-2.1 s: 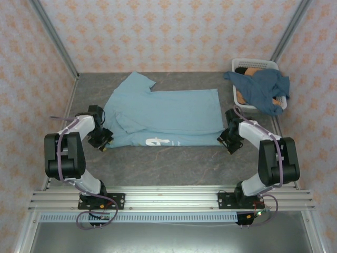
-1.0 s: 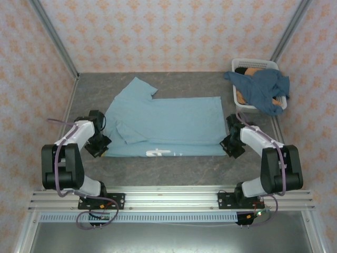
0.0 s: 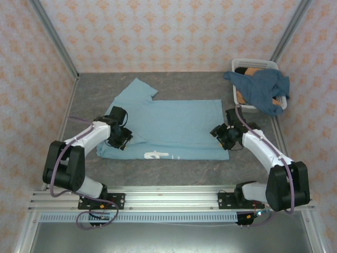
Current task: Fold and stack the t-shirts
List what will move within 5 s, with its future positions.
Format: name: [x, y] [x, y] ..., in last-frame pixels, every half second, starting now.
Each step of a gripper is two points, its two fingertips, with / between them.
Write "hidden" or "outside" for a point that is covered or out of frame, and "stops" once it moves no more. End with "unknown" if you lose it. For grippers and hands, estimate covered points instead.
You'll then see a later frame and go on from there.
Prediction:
robot's left gripper: [125, 146]/[129, 141] [129, 141]/[129, 141] [137, 127]/[137, 126] [143, 125]/[144, 125] [139, 116]/[149, 118] [147, 136]/[150, 135] [161, 140]/[164, 139] [165, 138]/[168, 138] [167, 140]/[168, 140] [123, 147]/[124, 146] [109, 154]/[109, 154]
robot's right gripper: [213, 135]/[220, 143] [213, 136]/[219, 143] [213, 137]/[219, 144] [213, 138]/[219, 145] [213, 138]/[219, 145] [212, 141]/[218, 151] [212, 135]/[217, 145] [215, 131]/[218, 139] [219, 127]/[222, 134] [218, 144]/[221, 149] [218, 151]/[222, 156]

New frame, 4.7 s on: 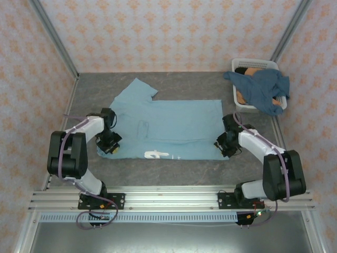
light blue t-shirt: [160, 126] [158, 130] [156, 133] [155, 135] stops
robot's left gripper: [114, 151]/[115, 151] [107, 159]/[108, 158] [100, 146]/[102, 143] [119, 96]/[123, 93] [124, 91]/[129, 87] [122, 87]/[128, 82] [126, 87]/[132, 82] [127, 89]/[133, 85] [127, 90]/[129, 89] [133, 96]/[134, 96] [134, 95]/[134, 95]
robot's right gripper: [218, 148]/[221, 152] [217, 152]/[222, 159] [217, 146]/[225, 154] [207, 111]/[216, 116] [206, 108]/[214, 112] [205, 112]/[213, 116] [203, 111]/[211, 115] [203, 109]/[210, 114] [203, 111]/[210, 116] [208, 106]/[215, 110] [213, 105]/[219, 108]

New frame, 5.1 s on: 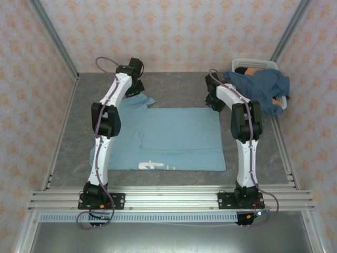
light blue t-shirt: [156, 137] [156, 137] [156, 137] [157, 141] [157, 146] [158, 148] [158, 149] stops
robot's left gripper: [134, 94]/[134, 94] [133, 95]/[133, 95] [126, 94]/[126, 94] [113, 103]/[113, 103] [106, 128]/[106, 127] [101, 136]/[101, 136] [98, 150]/[99, 150] [94, 149]/[94, 149] [96, 160]/[96, 160] [98, 163]/[98, 162] [98, 163]/[99, 162]
robot's right gripper: [213, 106]/[218, 109] [216, 108]/[216, 109] [217, 105]/[217, 105] [218, 113]/[218, 113] [223, 125]/[223, 125] [223, 129]/[223, 129] [224, 139]/[224, 139] [224, 143]/[224, 143] [225, 146]/[225, 146] [225, 146]/[229, 148] [221, 153]/[224, 154]

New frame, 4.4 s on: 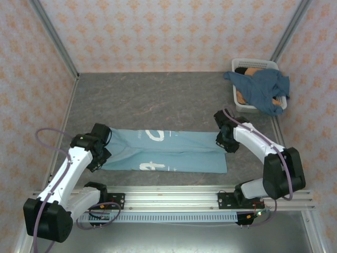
light blue t-shirt: [159, 151] [159, 151] [159, 151] [159, 151] [159, 151] [159, 151] [163, 146] [169, 135] [175, 123] stops
robot's left gripper: [98, 163]/[98, 163] [98, 163]/[98, 163] [98, 160]/[98, 160] [96, 158]/[97, 158] [90, 148]/[99, 144] [108, 161]/[112, 157] [119, 142]/[122, 139] [151, 92]/[154, 89] [154, 83]/[160, 76] [148, 118]/[155, 115] [158, 172]/[167, 169]
robot's right gripper: [224, 146]/[228, 148] [221, 147]/[224, 150] [221, 151]/[224, 154] [222, 151]/[225, 153] [222, 146]/[227, 149] [214, 141]/[218, 142] [215, 143]/[220, 145] [200, 157]/[204, 160] [186, 153]/[191, 159] [207, 151]/[215, 157] [204, 158]/[213, 162]

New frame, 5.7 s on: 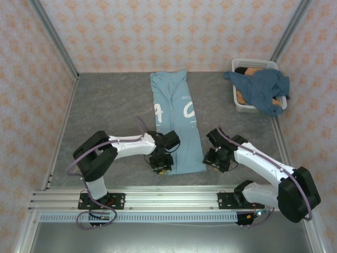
light blue t-shirt: [176, 124] [176, 124] [176, 124] [175, 125] [174, 125] [174, 126] [173, 126] [173, 127] [173, 115] [173, 110] [172, 107]
robot's left gripper: [164, 172]/[167, 171] [167, 168]/[167, 167] [162, 171]/[163, 171] [161, 172]/[161, 172] [158, 176]/[159, 176] [158, 176]/[158, 176] [158, 176]/[159, 176] [158, 175]/[158, 175] [156, 153]/[156, 153] [156, 126]/[156, 126] [158, 112]/[158, 112]
robot's right gripper: [207, 164]/[216, 168] [204, 165]/[210, 168] [204, 167]/[208, 169] [198, 168]/[203, 171] [200, 168]/[207, 172] [197, 168]/[204, 172] [195, 172]/[201, 175] [198, 172]/[198, 172] [195, 148]/[195, 148] [191, 119]/[191, 119] [191, 107]/[191, 107]

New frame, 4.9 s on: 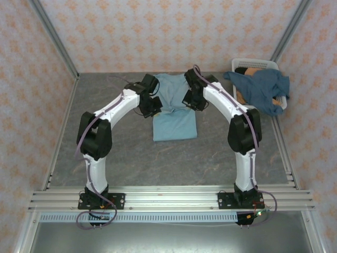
light blue t-shirt: [172, 108] [173, 107] [173, 106] [173, 106] [173, 106] [172, 108] [170, 120] [170, 138] [170, 139] [169, 135] [168, 132]
robot's left gripper: [158, 113]/[158, 113] [154, 109]/[159, 105] [146, 119]/[152, 115] [153, 140]/[158, 134] [159, 133]/[159, 132] [155, 134]/[156, 133] [151, 149]/[151, 149] [146, 155]/[146, 155] [145, 139]/[145, 139] [145, 121]/[146, 121] [142, 113]/[150, 106]
robot's right gripper: [191, 108]/[191, 108] [185, 103]/[190, 106] [192, 105]/[199, 110] [195, 129]/[202, 135] [192, 130]/[198, 136] [192, 134]/[192, 134] [194, 146]/[194, 146] [198, 152]/[198, 152] [194, 135]/[195, 135] [188, 118]/[189, 118] [186, 109]/[194, 115]

